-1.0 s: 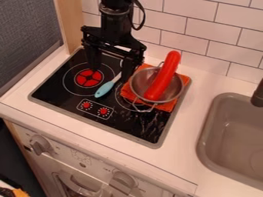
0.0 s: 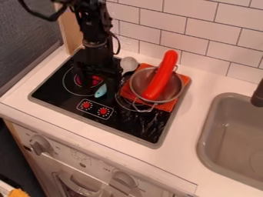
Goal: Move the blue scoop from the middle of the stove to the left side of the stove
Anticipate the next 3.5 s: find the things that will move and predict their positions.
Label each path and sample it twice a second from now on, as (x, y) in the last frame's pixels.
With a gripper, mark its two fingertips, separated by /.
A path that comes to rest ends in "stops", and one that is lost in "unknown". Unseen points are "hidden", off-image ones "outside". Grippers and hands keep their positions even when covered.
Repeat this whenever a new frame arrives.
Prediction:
white scoop with blue handle: (117, 77) (114, 76) (112, 76) (101, 71) (73, 60) (64, 64) (63, 66) (63, 66)
black robot gripper: (85, 89)/(111, 100) (90, 87)/(108, 94) (92, 85)/(105, 90) (83, 80)/(95, 86) (54, 72)/(67, 76) (44, 73)/(59, 78) (39, 65)/(62, 74) (36, 47)/(59, 58)

